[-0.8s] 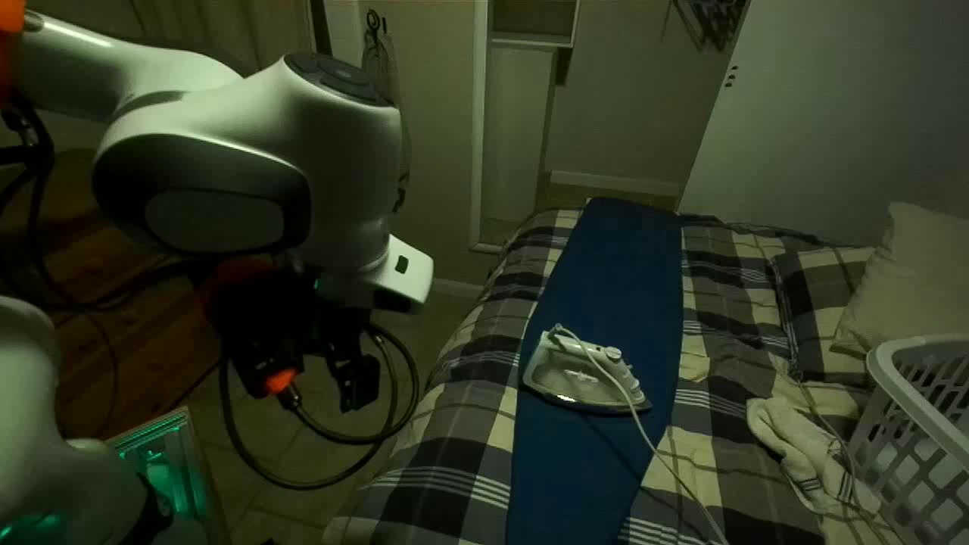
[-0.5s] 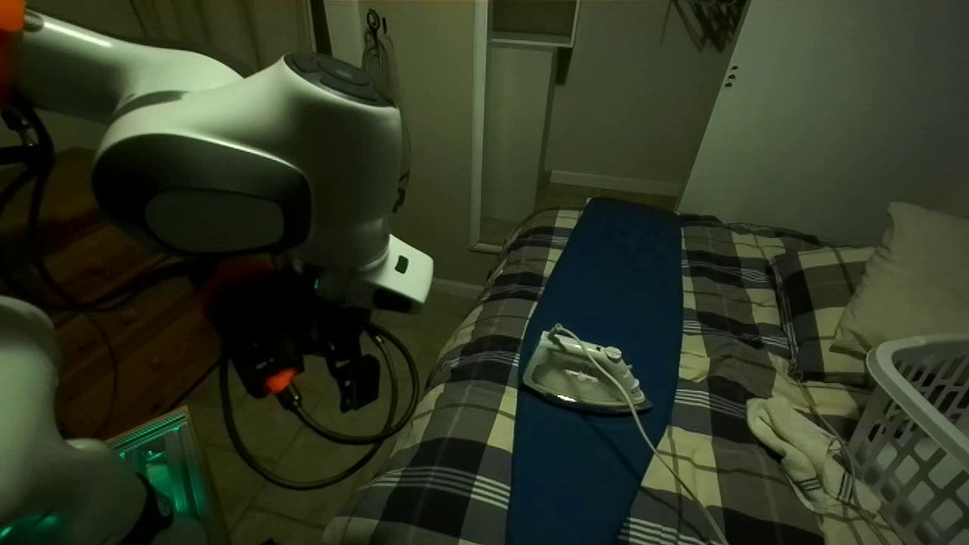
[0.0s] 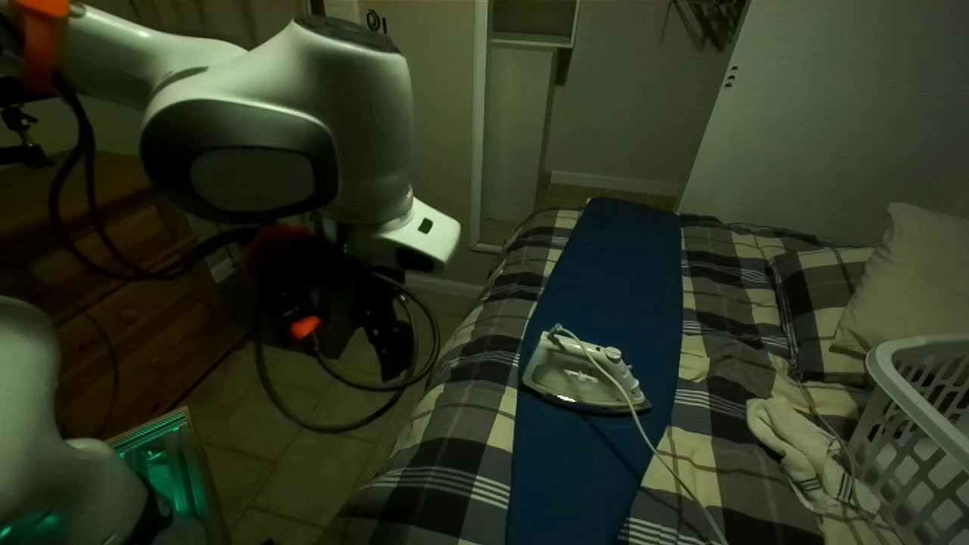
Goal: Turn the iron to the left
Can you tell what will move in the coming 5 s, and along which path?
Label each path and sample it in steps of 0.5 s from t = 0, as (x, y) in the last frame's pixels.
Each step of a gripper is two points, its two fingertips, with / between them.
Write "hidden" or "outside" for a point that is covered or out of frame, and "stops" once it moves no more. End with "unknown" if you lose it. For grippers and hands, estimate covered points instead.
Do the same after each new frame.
gripper: (392, 378)/(364, 330) (458, 316)/(443, 279) (532, 309)/(523, 275) (551, 316)/(543, 283) (563, 314)/(556, 280) (586, 325)/(576, 291) (589, 344)/(577, 312) (592, 364)/(579, 333) (587, 361)/(575, 330) (605, 350)/(589, 319) (609, 358)/(591, 327)

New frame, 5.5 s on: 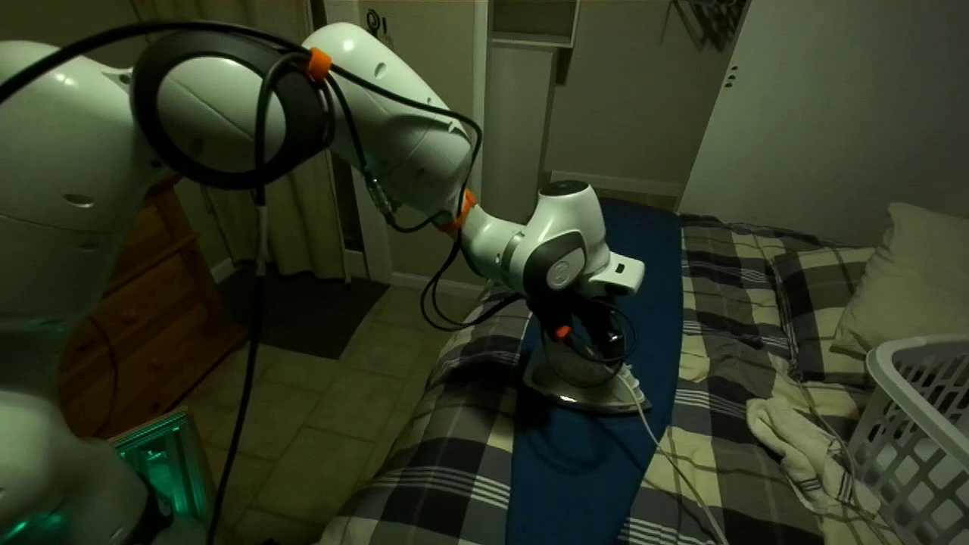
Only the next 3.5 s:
gripper: (613, 362)/(599, 345) (614, 351)/(602, 343) (613, 334)/(598, 329) (600, 329)/(584, 327) (600, 334)/(584, 332) (615, 322)/(581, 319) (615, 288)/(565, 282) (613, 272)/(560, 265)

